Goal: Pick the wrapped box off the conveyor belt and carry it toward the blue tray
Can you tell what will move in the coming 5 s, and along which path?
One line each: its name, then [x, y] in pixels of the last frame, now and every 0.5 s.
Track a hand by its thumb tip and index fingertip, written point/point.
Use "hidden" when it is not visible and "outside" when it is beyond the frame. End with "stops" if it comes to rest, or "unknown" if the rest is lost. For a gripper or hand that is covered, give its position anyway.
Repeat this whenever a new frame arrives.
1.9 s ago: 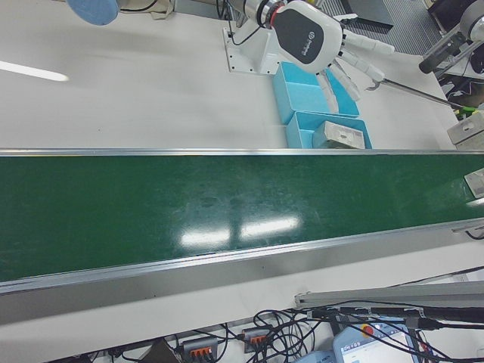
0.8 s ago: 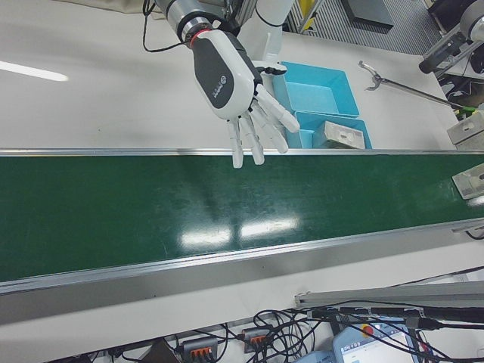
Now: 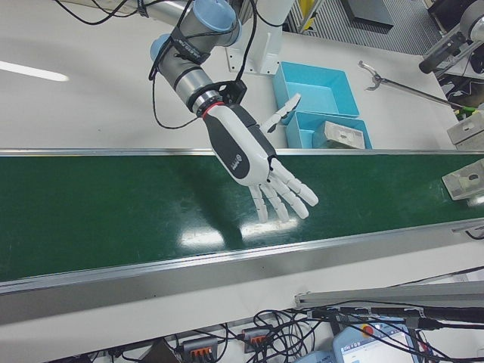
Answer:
plastic-wrapped grey box: [476, 178] [472, 178] [467, 178] [462, 178] [457, 178] [451, 179] [444, 179] [437, 179] [430, 179] [422, 179] [414, 180]
white five-fingered robot hand: [299, 95]/[316, 202] [293, 112]/[330, 215] [293, 111]/[328, 213] [293, 111]/[327, 211] [295, 105]/[329, 206] [297, 93]/[334, 196] [291, 97]/[316, 204] [285, 101]/[298, 212] [284, 107]/[293, 212] [285, 114]/[293, 210] [282, 113]/[290, 211]

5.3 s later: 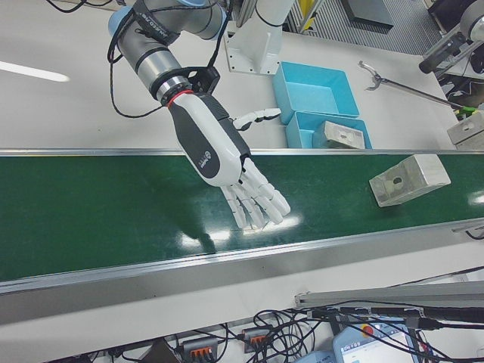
plastic-wrapped grey box: [410, 180] [402, 180] [394, 181] [384, 181] [375, 181] [366, 182] [357, 182] [347, 183] [337, 183] [327, 183] [317, 183]
white five-fingered robot hand: [280, 111]/[288, 212] [280, 113]/[289, 211] [281, 115]/[290, 211] [282, 118]/[290, 211] [283, 122]/[291, 210] [284, 124]/[292, 210] [284, 125]/[292, 210] [285, 130]/[292, 214] [287, 136]/[293, 219] [288, 141]/[294, 223] [294, 142]/[303, 224]

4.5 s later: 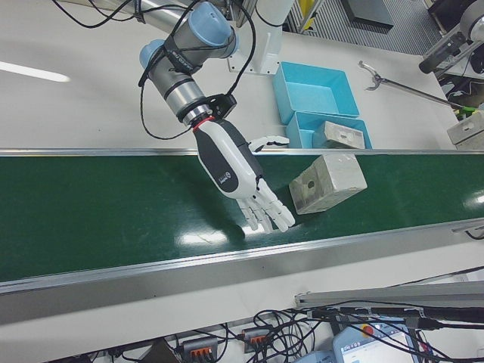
plastic-wrapped grey box: [327, 183] [318, 183] [308, 184] [299, 182] [297, 176] [308, 158] [323, 131] [339, 103] [353, 77] [347, 75] [339, 90]
white five-fingered robot hand: [288, 141]/[293, 223] [294, 142]/[302, 224] [299, 144]/[310, 225] [298, 147]/[311, 220] [303, 145]/[312, 209] [316, 129]/[315, 184] [331, 104]/[330, 156] [346, 79]/[347, 127] [359, 55]/[363, 100] [344, 53]/[371, 89] [344, 53]/[379, 89]

